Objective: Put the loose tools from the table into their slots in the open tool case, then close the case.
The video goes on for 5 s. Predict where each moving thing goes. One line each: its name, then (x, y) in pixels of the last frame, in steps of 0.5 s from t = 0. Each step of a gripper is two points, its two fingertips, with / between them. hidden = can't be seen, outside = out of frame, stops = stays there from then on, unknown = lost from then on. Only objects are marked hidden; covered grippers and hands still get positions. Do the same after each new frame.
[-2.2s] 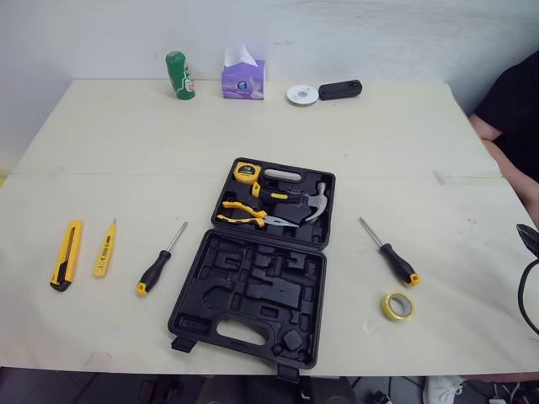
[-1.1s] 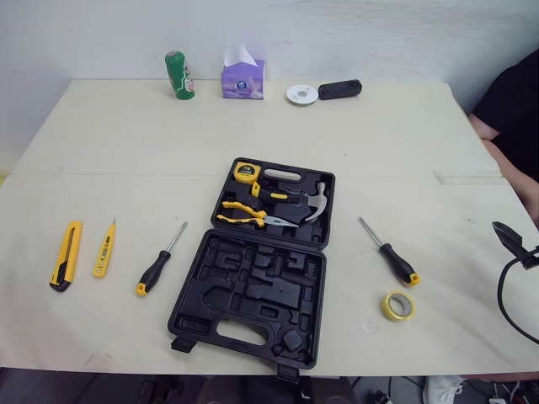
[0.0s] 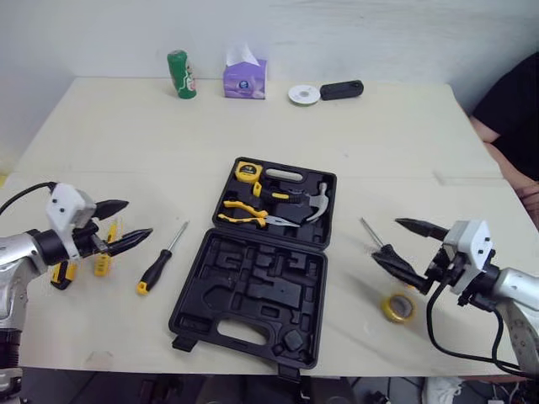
left gripper: (129, 202)/(153, 230) (182, 214)/(185, 221) (208, 218)/(208, 222) (214, 223)/(214, 227) (211, 230)/(210, 235) (186, 229)/(189, 238) (147, 223)/(155, 237) (123, 219)/(135, 237) outside (37, 242)/(72, 261) (96, 237)/(130, 258)
right gripper: (395, 220)/(371, 255) (348, 255)/(346, 262) (329, 257)/(329, 261) (326, 247)/(327, 252) (324, 238)/(325, 243) (341, 227)/(340, 235) (371, 215)/(368, 228) (435, 215)/(418, 235) (493, 221)/(461, 250) (435, 206)/(411, 240) (363, 200)/(351, 248)

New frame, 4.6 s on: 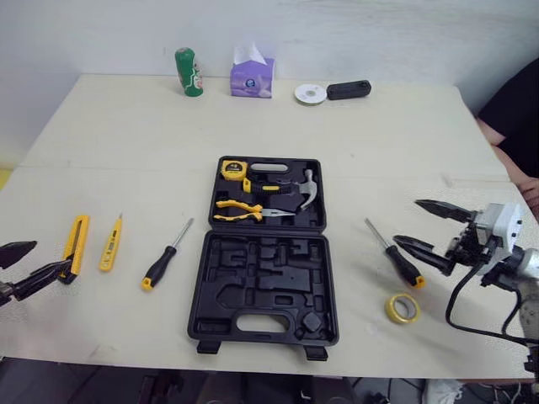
black and yellow screwdriver: (163, 261) (163, 261) (163, 261) (159, 249) (200, 231) (246, 217) (249, 231) (251, 239) (254, 239) (252, 243) (252, 243)
left gripper: (37, 242)/(72, 261) (110, 236)/(144, 257) (148, 258)/(179, 274) (152, 252)/(167, 260) (190, 230)/(198, 242) (231, 211)/(235, 229) (231, 225)/(234, 239) (233, 233)/(234, 245) (236, 233)/(238, 246) (240, 221)/(243, 247) (252, 229)/(254, 244)
right gripper: (414, 201)/(392, 237) (350, 199)/(340, 251) (334, 215)/(329, 271) (337, 209)/(329, 265) (346, 189)/(331, 243) (357, 173)/(336, 225) (366, 198)/(346, 249) (373, 215)/(355, 264) (378, 218)/(360, 266) (378, 219)/(360, 265) (379, 224)/(361, 269)

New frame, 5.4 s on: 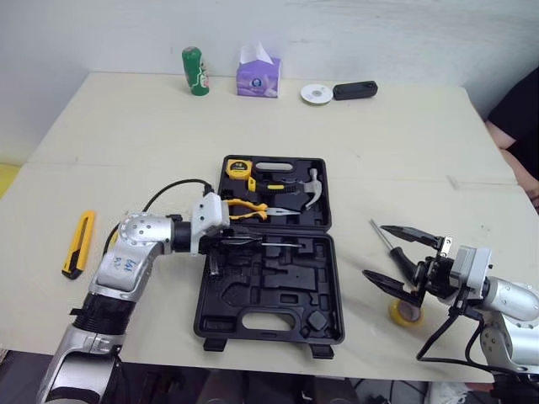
left gripper: (262, 236)/(263, 241) (261, 239)/(261, 244) (262, 244)/(262, 249) (258, 243)/(258, 248) (213, 231)/(219, 241) (66, 204)/(98, 231) (48, 209)/(83, 231) (31, 214)/(68, 232) (96, 218)/(124, 244) (216, 221)/(228, 262) (257, 223)/(261, 272)
right gripper: (380, 227)/(362, 272) (376, 226)/(358, 272) (373, 227)/(356, 273) (375, 228)/(357, 273) (396, 224)/(373, 268) (473, 218)/(440, 254) (484, 232)/(463, 255) (494, 247)/(486, 255) (481, 255)/(467, 263) (451, 258)/(420, 274) (437, 262)/(404, 278)

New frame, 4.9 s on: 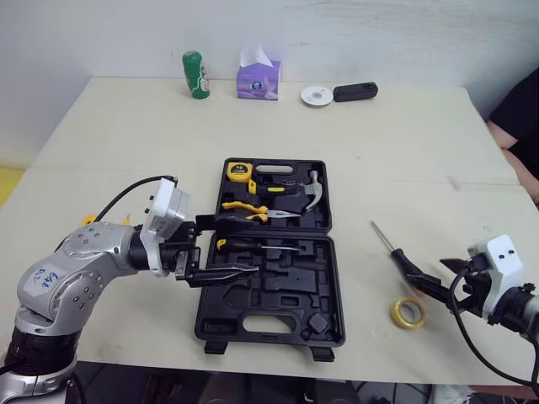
black and yellow screwdriver: (404, 263) (407, 256) (411, 244) (345, 215) (285, 260) (288, 260) stops
left gripper: (255, 222)/(259, 268) (264, 219)/(267, 272) (272, 210)/(275, 266) (242, 225)/(245, 276) (175, 238)/(191, 273) (174, 240)/(190, 274) (174, 241)/(190, 274) (178, 239)/(195, 274) (182, 236)/(199, 270) (187, 227)/(203, 263) (188, 229)/(203, 264)
right gripper: (440, 260)/(406, 276) (430, 258)/(405, 272) (423, 248)/(408, 260) (357, 215)/(350, 233) (295, 252)/(293, 269) (296, 253)/(294, 267) (296, 254)/(295, 266) (296, 250)/(295, 269) (297, 233)/(297, 276) (296, 213)/(289, 254) (279, 252)/(279, 258)

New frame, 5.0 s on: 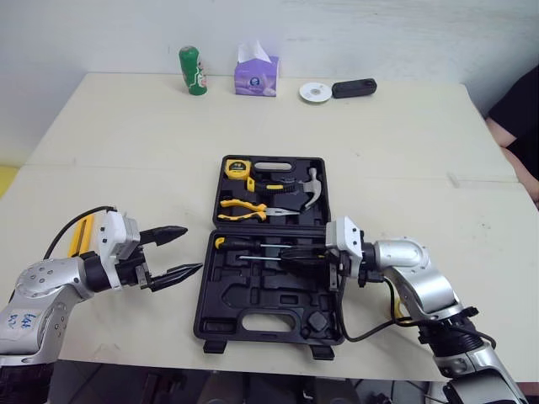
left gripper: (188, 229)/(203, 264) (187, 231)/(202, 266) (187, 233)/(203, 268) (188, 234)/(204, 268) (70, 248)/(80, 275) (0, 257)/(6, 279) outside outside outside (97, 253)/(135, 256) (112, 248)/(136, 250)
right gripper: (279, 252)/(279, 258) (276, 253)/(276, 259) (274, 254)/(274, 260) (274, 254)/(274, 261) (412, 221)/(389, 242) (507, 237)/(484, 257) (518, 265)/(501, 277) (478, 223)/(440, 252) (397, 215)/(375, 262) (331, 208)/(323, 269) (329, 210)/(321, 270)

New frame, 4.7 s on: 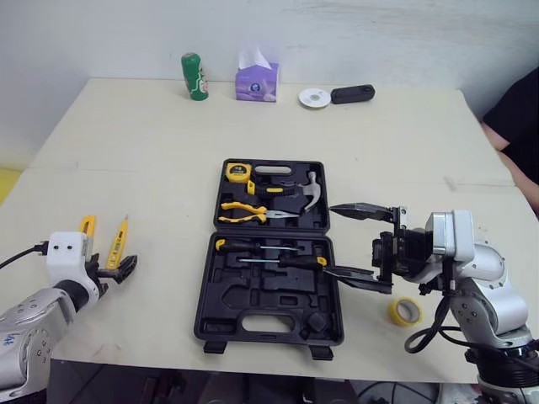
yellow voltage tester pen: (118, 245) (126, 242) (129, 238) (190, 250) (250, 262) (252, 263) (253, 265) stops
left gripper: (99, 253)/(136, 256) (120, 245)/(136, 247) (125, 240)/(138, 242) (179, 248)/(187, 255) (232, 256)/(237, 268) (235, 258)/(238, 270) (237, 260)/(240, 272) (239, 262)/(242, 274) (243, 262)/(244, 272) (246, 262)/(246, 270) (249, 262)/(248, 268)
right gripper: (328, 208)/(322, 269) (330, 212)/(321, 271) (336, 221)/(326, 277) (343, 230)/(334, 284) (349, 238)/(343, 291) (347, 238)/(340, 291) (344, 239)/(337, 292) (341, 239)/(334, 292) (341, 234)/(332, 287) (342, 229)/(331, 281) (342, 224)/(330, 276)

